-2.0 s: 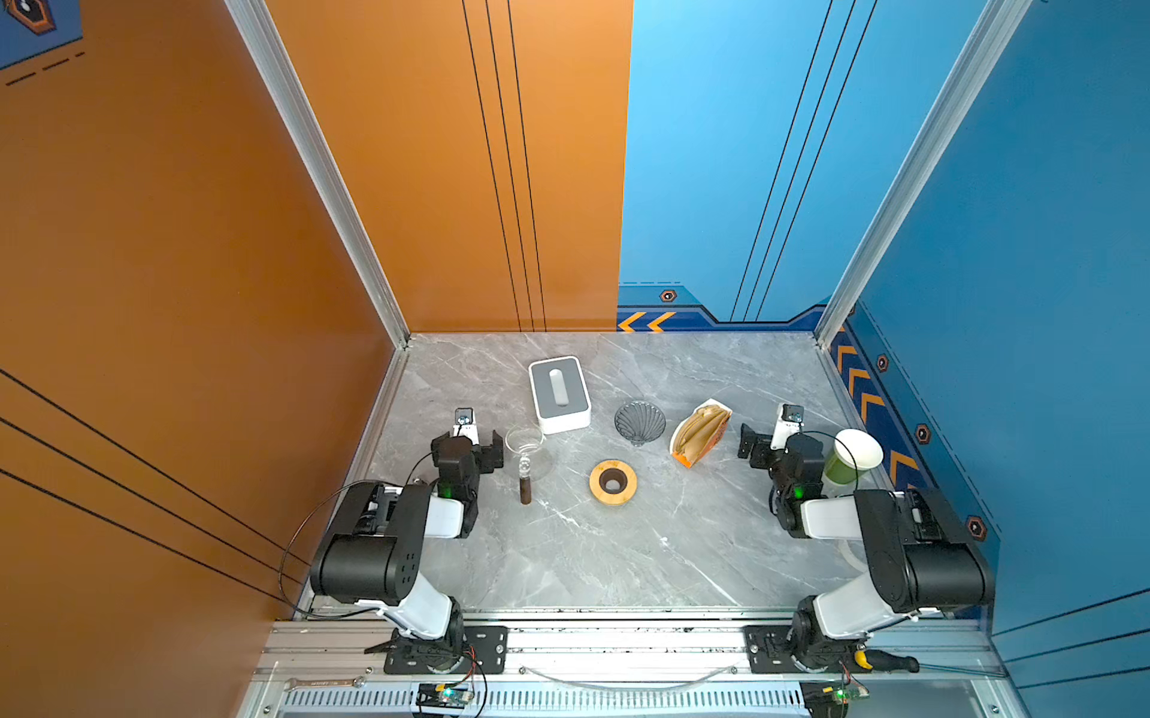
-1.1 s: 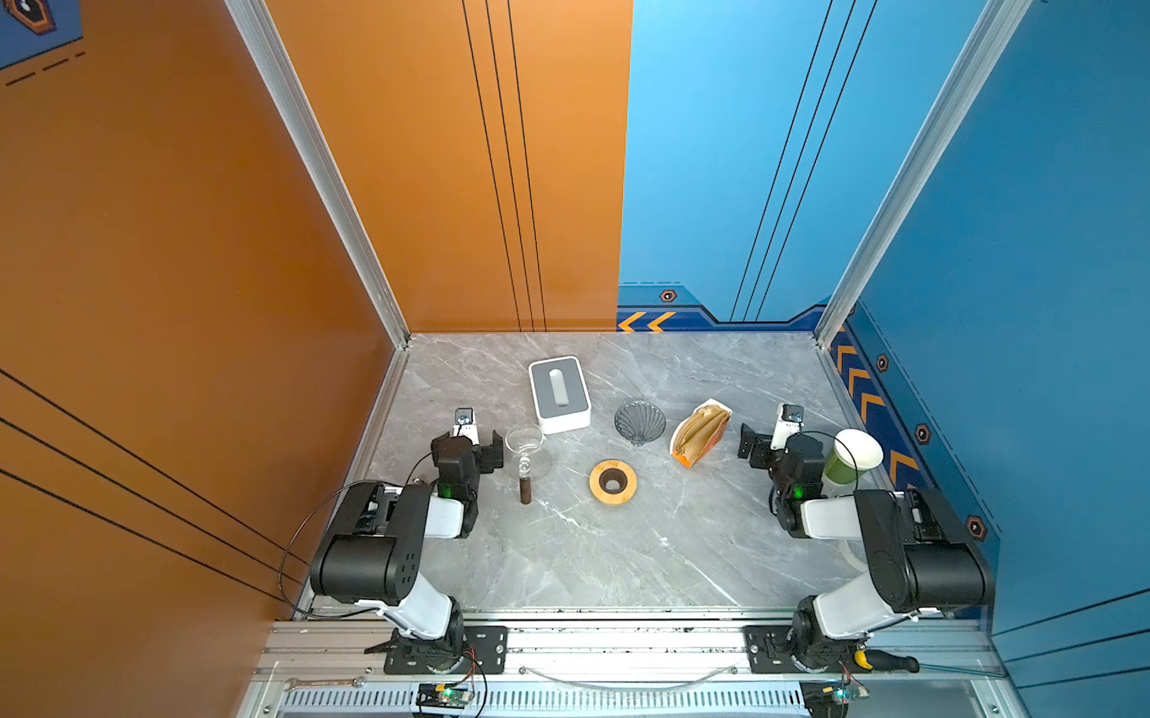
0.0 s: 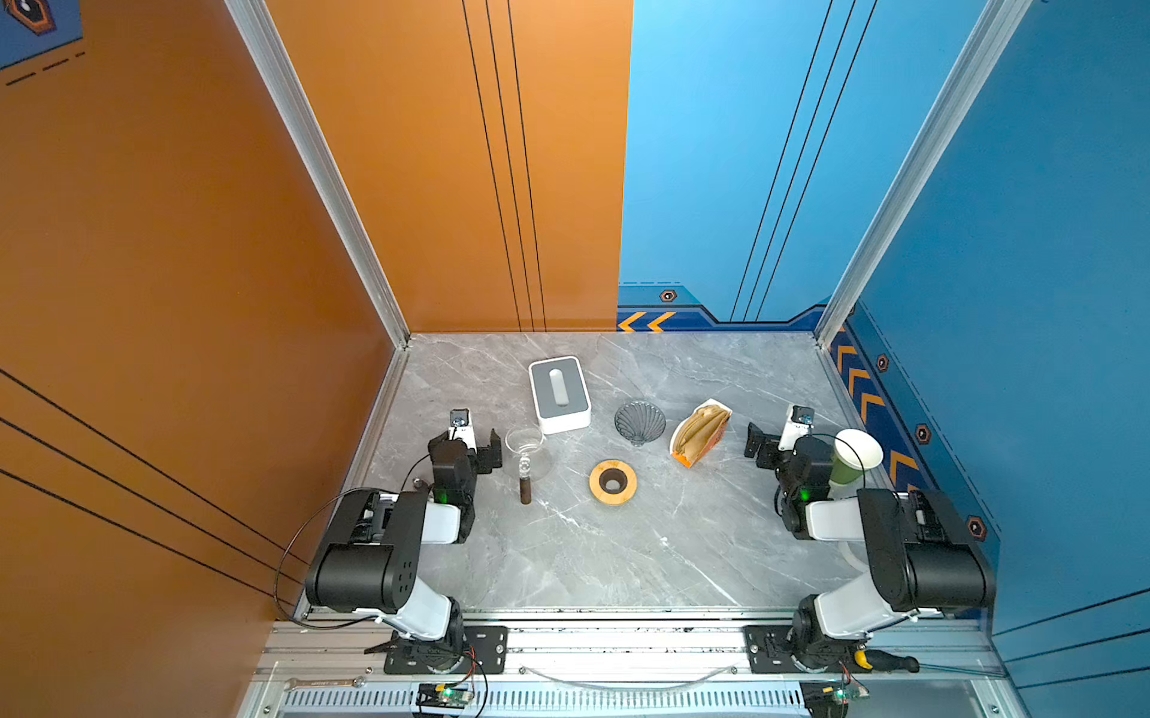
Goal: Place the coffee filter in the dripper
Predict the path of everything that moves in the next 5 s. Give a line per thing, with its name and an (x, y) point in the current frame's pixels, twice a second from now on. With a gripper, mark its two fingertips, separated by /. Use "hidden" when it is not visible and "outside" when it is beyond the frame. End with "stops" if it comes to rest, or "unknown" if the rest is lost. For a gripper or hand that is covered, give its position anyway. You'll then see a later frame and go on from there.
robot's left gripper: (449, 429)/(491, 427) (451, 415)/(496, 415) (470, 388)/(520, 384) (468, 443)/(511, 427) (487, 462)/(525, 444) (556, 472)/(599, 465) (587, 478)/(625, 466) (586, 474)/(621, 458) (577, 479)/(612, 462) (596, 477)/(629, 460) (595, 475)/(627, 459)
robot's right gripper: (753, 426)/(796, 432) (762, 412)/(808, 419) (734, 403)/(779, 411) (681, 445)/(704, 455) (645, 467)/(661, 475) (639, 473)/(651, 481) (637, 473)/(648, 480) (636, 476)/(646, 484) (632, 477)/(641, 484) stops

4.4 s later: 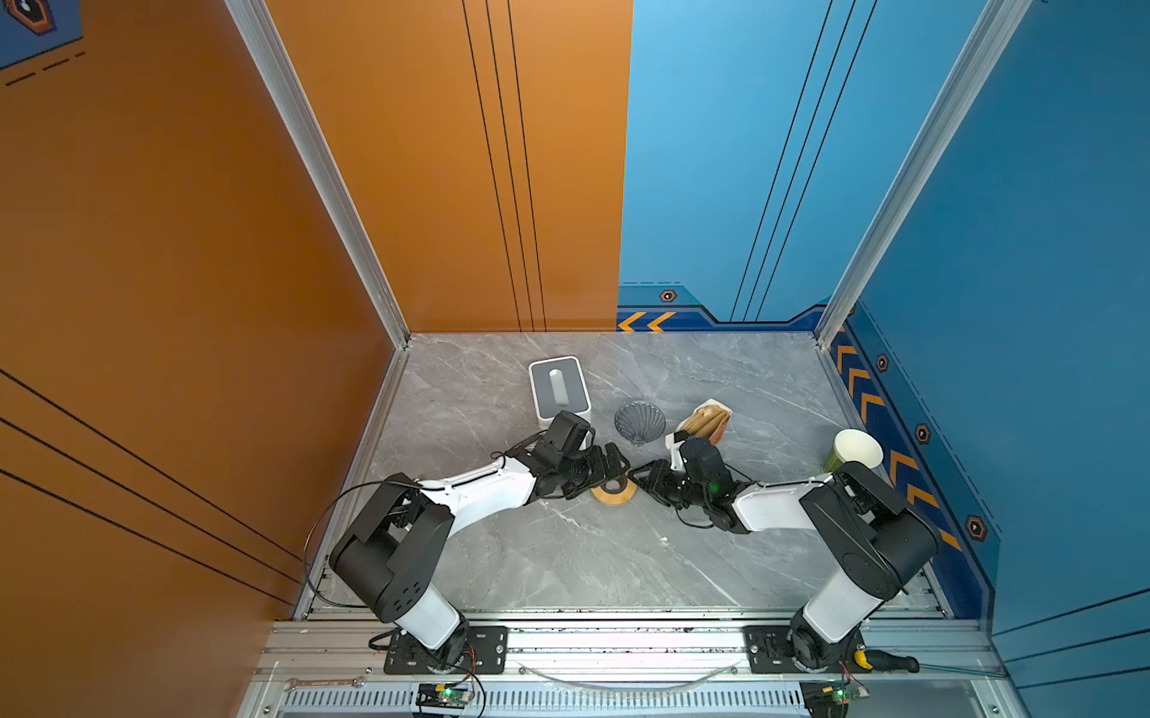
wooden dripper ring: (613, 481) (611, 481) (610, 481) (607, 481) (604, 476) (601, 467) (599, 458) (567, 430) (527, 425) (516, 425) (516, 429)
robot's left gripper: (595, 477)/(628, 461) (596, 476)/(628, 460) (593, 475)/(625, 458) (590, 475)/(621, 457) (591, 472)/(621, 453) (558, 437)/(590, 418) (483, 442)/(516, 416) (475, 438)/(503, 410) stops
robot's right gripper: (630, 476)/(639, 482) (629, 478)/(638, 484) (624, 479)/(631, 484) (622, 478)/(628, 482) (622, 474)/(625, 477) (623, 472)/(626, 474) (621, 455)/(624, 457) (586, 422)/(589, 424) (541, 417)/(544, 419) stops

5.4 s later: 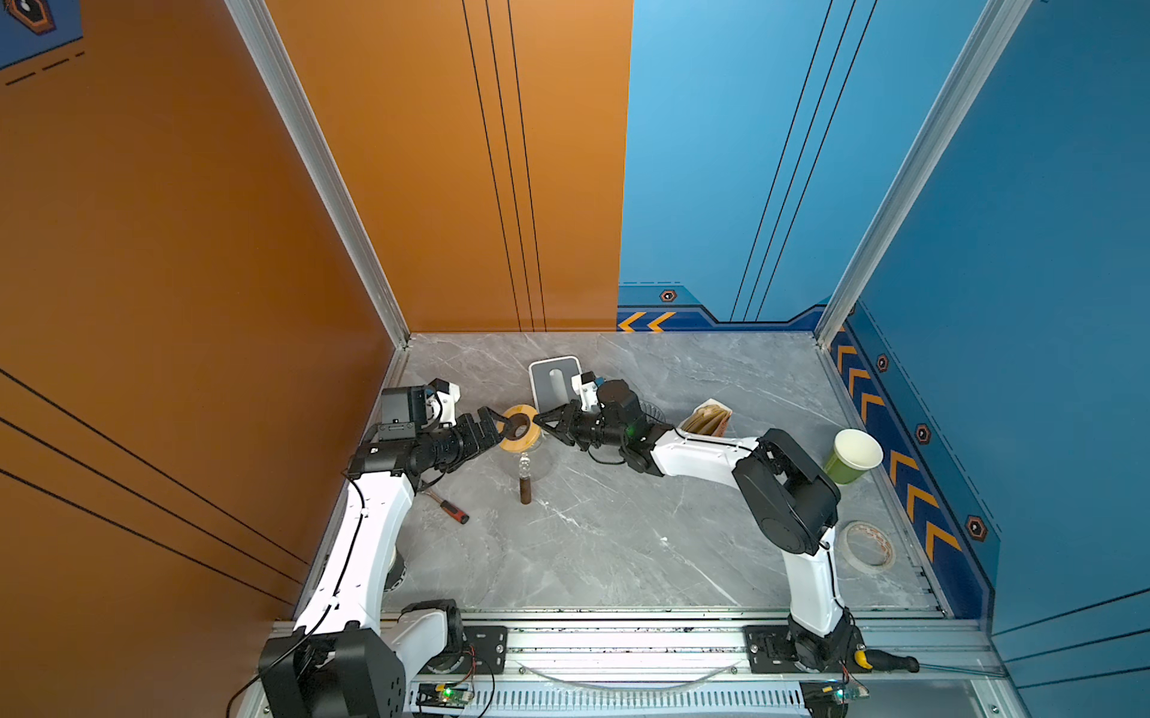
robot's left gripper: (481, 442)/(512, 422) (482, 441)/(513, 423) (484, 440)/(515, 424) (484, 440)/(515, 424) (484, 440)/(515, 424) (495, 441)/(528, 429) (531, 452)/(570, 446) (553, 450)/(591, 442) stops
robot's right gripper: (536, 419)/(538, 422) (537, 420)/(539, 422) (537, 423)/(539, 426) (540, 423)/(542, 425) (544, 425)/(549, 430) (554, 420)/(568, 429) (612, 418)/(635, 424) (675, 417)/(691, 425) (666, 421)/(679, 428) (661, 422)/(671, 427) (657, 419)/(665, 424)

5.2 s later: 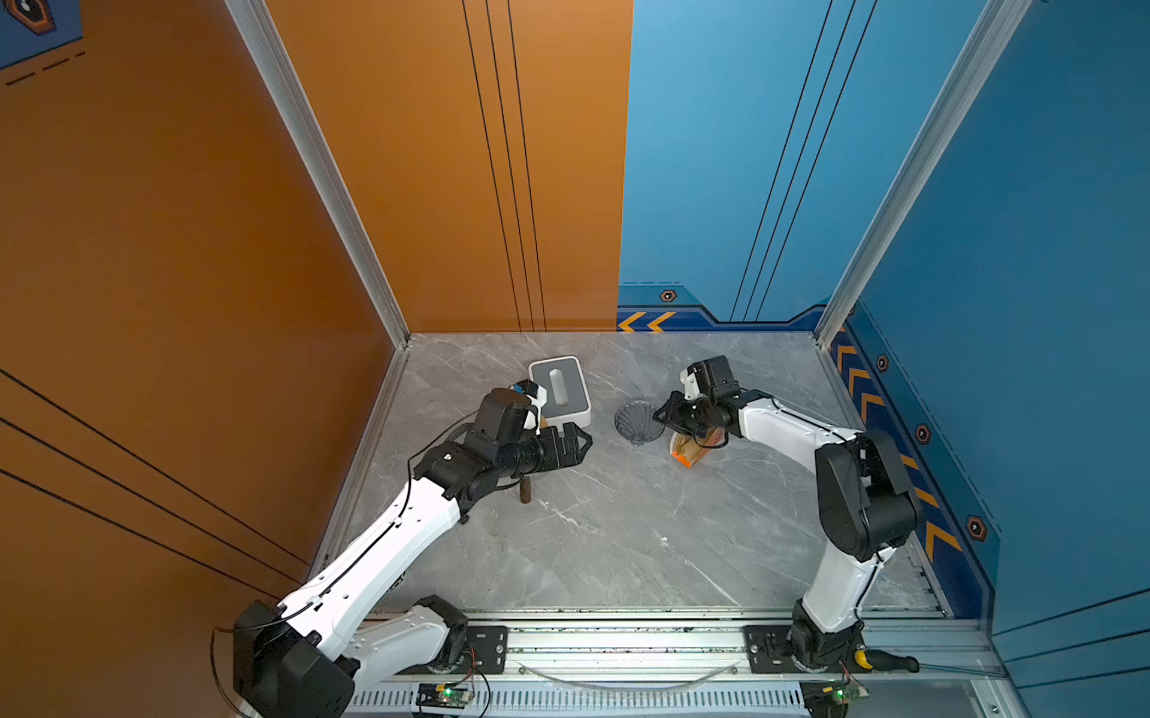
ribbed glass dripper: (640, 422) (640, 422) (638, 422) (636, 418) (636, 416) (632, 418) (625, 415) (616, 408) (594, 397) (557, 387) (527, 401)
robot's left gripper: (553, 447)/(591, 439) (552, 448)/(590, 440) (552, 448)/(590, 440) (552, 448)/(590, 440) (552, 448)/(590, 440) (550, 447)/(588, 439) (547, 445)/(585, 438) (534, 445)/(572, 436) (499, 443)/(536, 428) (485, 440)/(518, 421) (476, 426)/(504, 403)
robot's right gripper: (655, 417)/(662, 420) (654, 418)/(660, 421) (655, 418)/(659, 420) (655, 419)/(658, 420) (655, 419)/(658, 421) (652, 420)/(655, 421) (644, 417)/(646, 419) (638, 407)/(641, 408) (617, 393)/(619, 394) (577, 379)/(580, 380) (547, 395)/(549, 395)

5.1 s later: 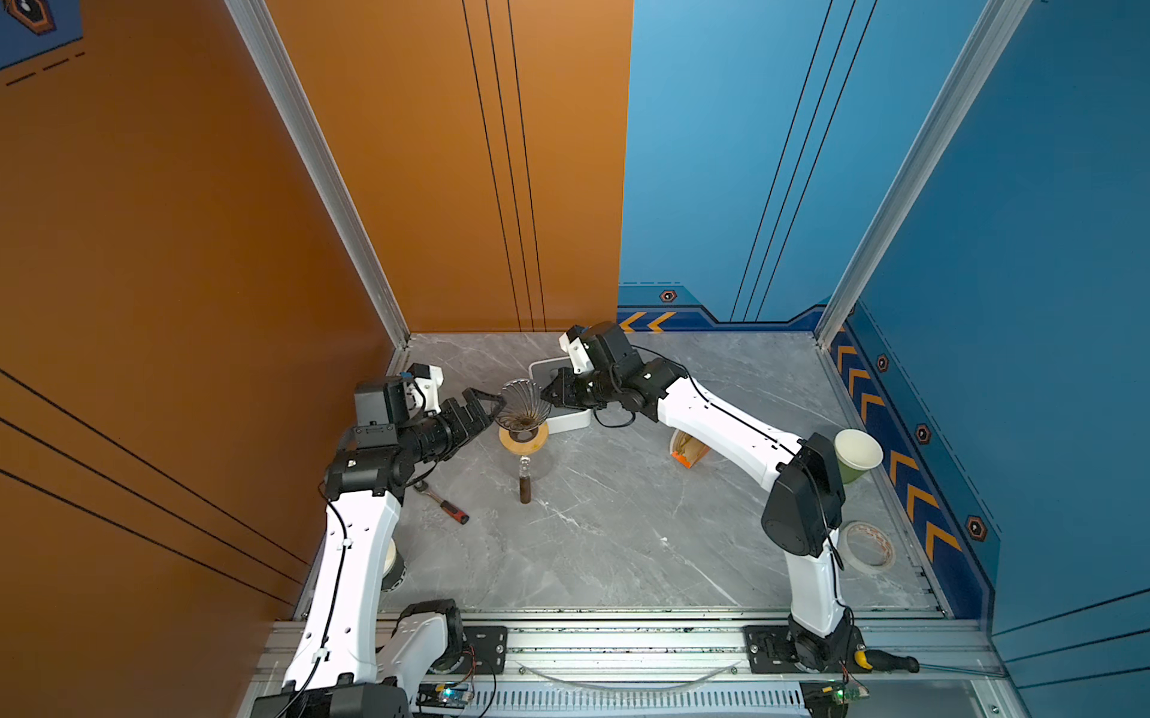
robot's left gripper: (477, 424)/(505, 402) (482, 422)/(508, 399) (491, 427)/(517, 404) (496, 428)/(523, 407) (495, 428)/(523, 406) (488, 429)/(519, 409) (511, 447)/(550, 440) (566, 458)/(610, 467) (602, 451)/(645, 462) (618, 443)/(659, 456) (610, 448)/(650, 462)
robot's right gripper: (544, 395)/(546, 395) (541, 397)/(543, 397) (540, 406)/(542, 407) (539, 405)/(542, 406) (536, 404)/(540, 404) (540, 397)/(553, 399) (588, 386)/(606, 388) (666, 403)/(682, 405) (713, 410)/(724, 412) (729, 422)/(736, 423) (717, 427)/(722, 428)

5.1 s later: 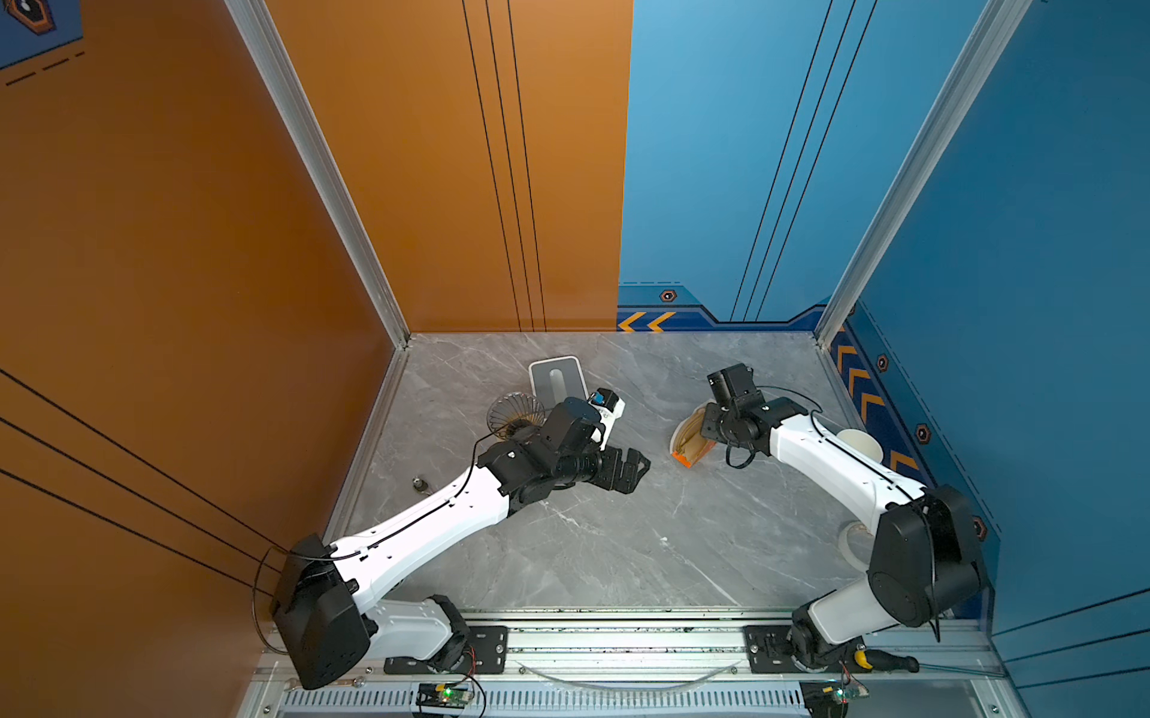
robot's left gripper: (608, 449)/(648, 463) (604, 448)/(644, 461) (606, 446)/(645, 458) (603, 453)/(642, 466) (603, 453)/(642, 465) (603, 453)/(641, 465) (607, 451)/(644, 465) (606, 451)/(643, 464) (605, 450)/(642, 463) (605, 450)/(642, 462) (590, 439)/(628, 446)

